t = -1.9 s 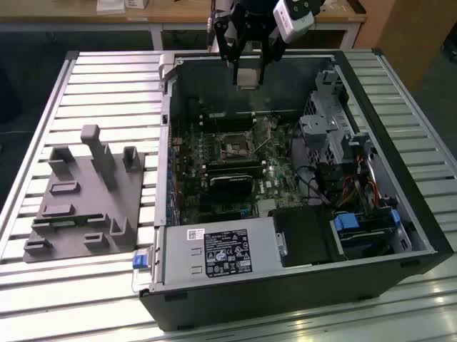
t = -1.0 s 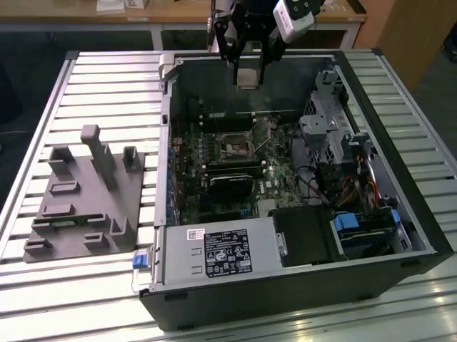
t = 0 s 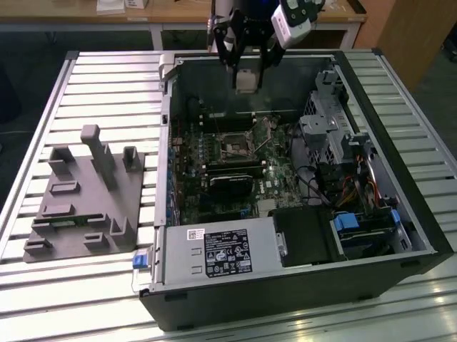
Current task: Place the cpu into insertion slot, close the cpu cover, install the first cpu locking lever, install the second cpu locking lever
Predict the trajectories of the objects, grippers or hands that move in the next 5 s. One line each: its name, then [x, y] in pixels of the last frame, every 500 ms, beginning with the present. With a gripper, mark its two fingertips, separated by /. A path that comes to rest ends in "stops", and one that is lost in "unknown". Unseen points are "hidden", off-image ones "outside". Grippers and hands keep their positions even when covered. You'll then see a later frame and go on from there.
silver square CPU: [246, 82] [245, 85] [245, 87] [244, 88] [244, 90] [244, 93] [244, 96] [243, 99] [243, 102] [243, 106] [242, 108]
black two-finger gripper: [234, 87]/[259, 87] [233, 90]/[258, 90] [233, 93]/[258, 93] [232, 94]/[257, 94] [232, 96]/[257, 96] [232, 98]/[256, 98] [232, 101]/[256, 101] [232, 104]/[255, 104] [232, 107]/[255, 107] [231, 111]/[254, 111] [231, 113]/[254, 113]

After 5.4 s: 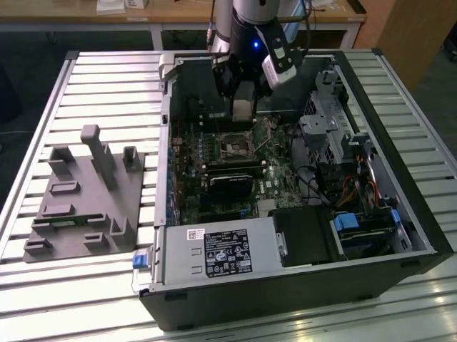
silver square CPU: [242, 110] [242, 112] [242, 114] [242, 117] [241, 119] [241, 121] [241, 124] [241, 126] stops
black two-finger gripper: [231, 114]/[253, 115] [231, 116]/[253, 117] [231, 118]/[253, 119] [231, 120]/[252, 121] [231, 123]/[252, 123] [230, 125]/[252, 126] [230, 128]/[252, 128] [230, 130]/[251, 130] stops

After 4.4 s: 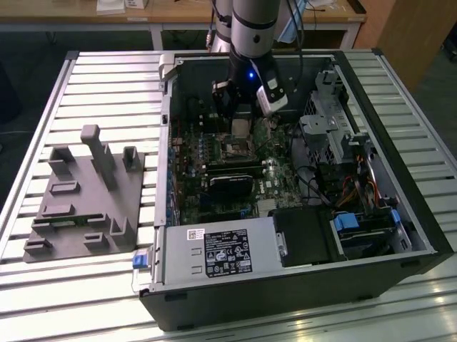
black two-finger gripper: [230, 131]/[251, 132] [230, 132]/[252, 133] [231, 132]/[252, 134] [231, 132]/[252, 135] [232, 132]/[252, 137] [232, 133]/[252, 138] [233, 133]/[252, 140] [233, 133]/[252, 141] stops

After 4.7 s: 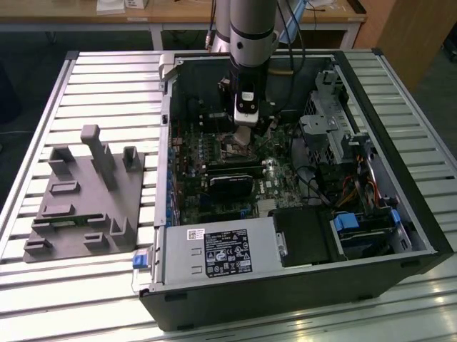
black two-finger gripper: [234, 134]/[251, 144] [234, 134]/[251, 145] [235, 134]/[250, 146] [235, 135]/[249, 147] [235, 135]/[248, 148] [236, 135]/[247, 150] [236, 136]/[246, 151] stops

